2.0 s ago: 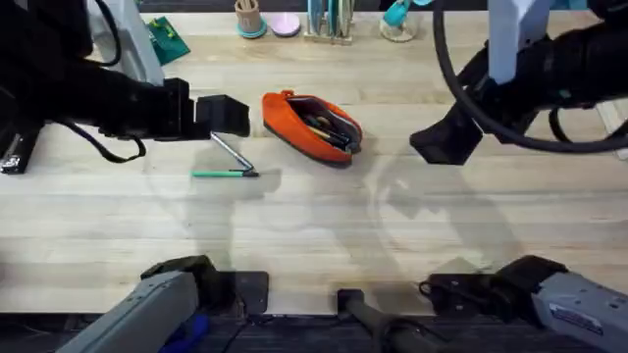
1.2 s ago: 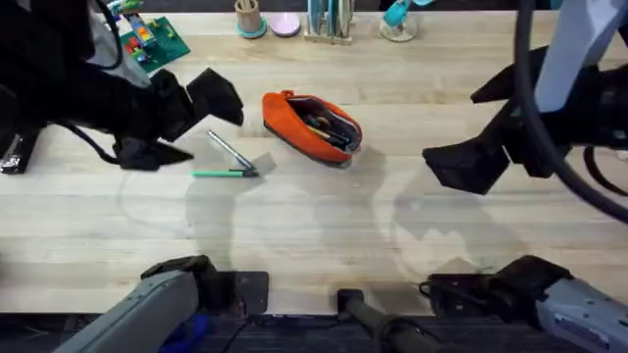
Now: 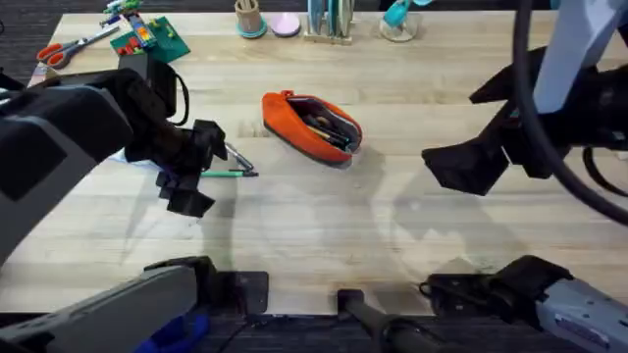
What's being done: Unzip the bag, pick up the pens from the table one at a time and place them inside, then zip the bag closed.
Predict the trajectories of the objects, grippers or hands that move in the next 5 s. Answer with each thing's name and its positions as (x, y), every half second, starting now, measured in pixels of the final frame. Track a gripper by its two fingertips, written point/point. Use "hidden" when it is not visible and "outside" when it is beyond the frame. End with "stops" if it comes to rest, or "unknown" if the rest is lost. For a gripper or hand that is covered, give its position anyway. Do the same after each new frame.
green pen: (225, 174) (225, 173) (225, 173) (223, 174) (214, 164) (194, 139) (208, 118) (231, 97) (265, 73) (308, 57) (329, 72)
robot's left gripper: (210, 199)/(220, 161) (209, 201)/(217, 166) (215, 177)/(215, 175) (214, 175)/(214, 175) (210, 180)/(210, 180) (187, 143)/(187, 143) (167, 81)/(167, 81) (211, 66)/(211, 66) (275, 74)/(275, 74) (317, 52)/(317, 52) (343, 65)/(343, 65)

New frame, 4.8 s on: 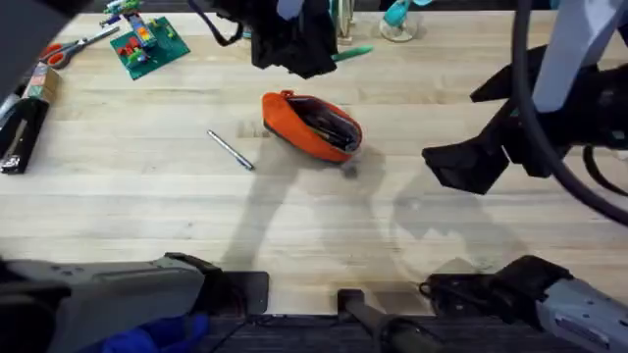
green pen: (328, 60) (331, 89) (328, 103) (325, 108) (324, 114) (326, 128) (328, 142) stops
robot's left gripper: (338, 57)/(338, 57) (341, 85)/(341, 85) (339, 99)/(339, 99) (333, 105)/(333, 105) (332, 104)/(332, 105) (333, 85)/(331, 126) (333, 84)/(331, 125) (329, 56)/(339, 96) (292, 32)/(327, 61) (246, 62)/(296, 73) (209, 84)/(268, 76)

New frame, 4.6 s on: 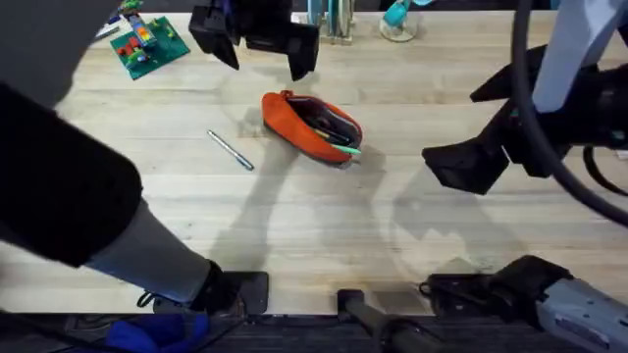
silver pen: (231, 150) (231, 150) (231, 150) (231, 150) (231, 150) (230, 150) (229, 151) (229, 154) (248, 156) (281, 144) (314, 123)
robot's left gripper: (240, 64)/(292, 72) (204, 98)/(261, 86) (200, 149)/(241, 119) (205, 158)/(236, 127) (211, 162)/(238, 132) (222, 153)/(228, 146) (225, 148)/(226, 148) (222, 152)/(222, 152) (242, 155)/(242, 155) (276, 139)/(276, 139) (297, 115)/(297, 115)

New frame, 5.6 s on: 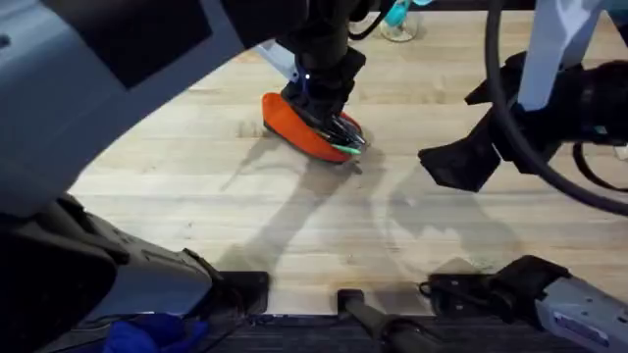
silver pen: (338, 126) (335, 127) (332, 128) (330, 129) (330, 132) stops
robot's left gripper: (327, 116)/(327, 116) (326, 119)/(326, 119) (319, 125)/(319, 125) (318, 123)/(318, 123) (315, 129)/(320, 119) (307, 144)/(327, 105) (299, 134)/(326, 97) (285, 86)/(332, 58) (265, 65)/(320, 57) (229, 45)/(290, 41) (212, 55)/(271, 49)

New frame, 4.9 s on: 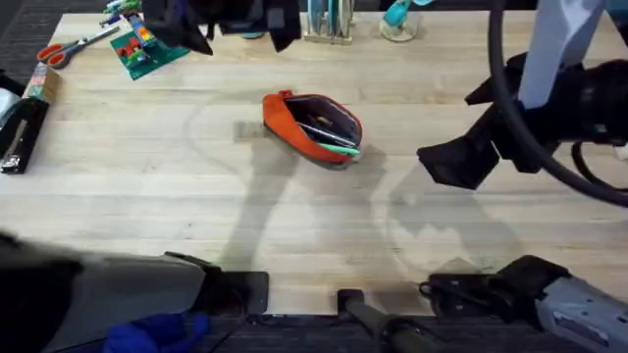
robot's left gripper: (213, 48)/(273, 43) (198, 77)/(249, 70) (200, 63)/(244, 66) (209, 46)/(249, 64) (223, 43)/(253, 69) (214, 55)/(237, 76) (210, 53)/(232, 72) stops
robot's right gripper: (422, 146)/(466, 100) (413, 123)/(464, 85) (412, 119)/(464, 86) (412, 119)/(464, 86) (412, 119)/(464, 86) (408, 100)/(462, 69) (408, 103)/(463, 75) (410, 113)/(464, 87) (395, 94)/(448, 74) (353, 43)/(408, 30) (309, 23)/(364, 13)

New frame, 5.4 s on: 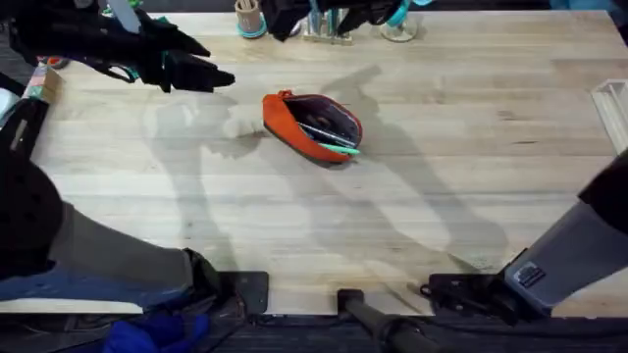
robot's right gripper: (284, 32)/(338, 28) (269, 33)/(322, 37) (264, 43)/(313, 55) (264, 56)/(309, 66) (262, 68)/(306, 78) (259, 71)/(303, 80) (264, 85)/(304, 93) (270, 90)/(306, 97) (279, 89)/(294, 92) (285, 89)/(287, 90) (290, 88)/(290, 88)

